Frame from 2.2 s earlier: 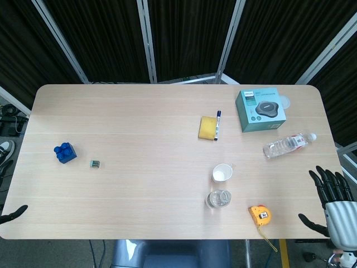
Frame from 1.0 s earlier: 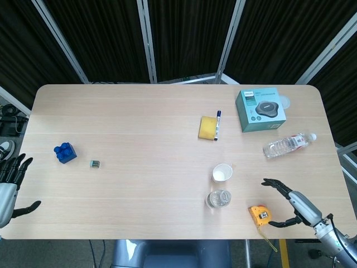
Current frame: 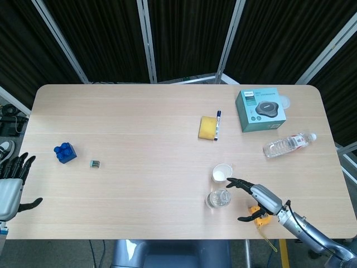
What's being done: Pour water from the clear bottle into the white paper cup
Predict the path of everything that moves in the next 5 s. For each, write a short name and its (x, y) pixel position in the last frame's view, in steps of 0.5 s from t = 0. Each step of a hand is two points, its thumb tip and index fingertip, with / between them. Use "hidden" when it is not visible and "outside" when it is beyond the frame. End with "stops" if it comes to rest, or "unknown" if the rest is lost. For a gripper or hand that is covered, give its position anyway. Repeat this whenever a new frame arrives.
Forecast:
clear uncapped water bottle: (218, 199) (218, 199) (218, 199) (218, 199) (218, 199) (219, 199) (222, 198) (244, 187) (260, 175) (263, 166) (258, 163)
right robot hand: (238, 219)/(227, 179) (231, 219)/(218, 181) (223, 218)/(211, 181) (218, 216)/(207, 182) (215, 215)/(204, 184) (212, 211)/(204, 188) (213, 209)/(209, 195) (233, 196)/(231, 182) (249, 184)/(247, 168) (257, 176)/(252, 157) (255, 172)/(249, 153)

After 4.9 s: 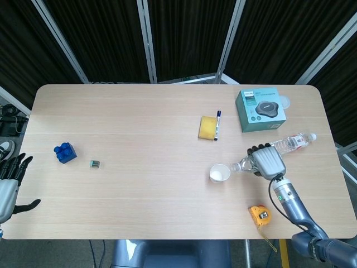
clear uncapped water bottle: (257, 164) (259, 161) (259, 160) (260, 159) (260, 159) (258, 159) (256, 155) (257, 150) (253, 150) (254, 149) (258, 152)
right robot hand: (254, 173)/(248, 154) (256, 170)/(249, 150) (254, 169)/(248, 150) (254, 167)/(248, 149) (255, 168)/(248, 149) (252, 168)/(249, 149) (248, 163)/(249, 146) (245, 152)/(250, 142) (243, 150)/(247, 141) (242, 153)/(248, 136) (244, 158)/(255, 129)

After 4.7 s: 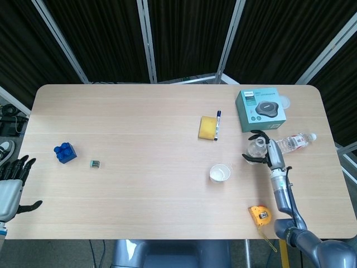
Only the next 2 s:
clear uncapped water bottle: (256, 150) (259, 153) (262, 156) stops
right robot hand: (242, 155)/(251, 131) (246, 160)/(258, 127) (264, 169)/(273, 135) (280, 178)/(293, 142) (293, 186)/(308, 147)

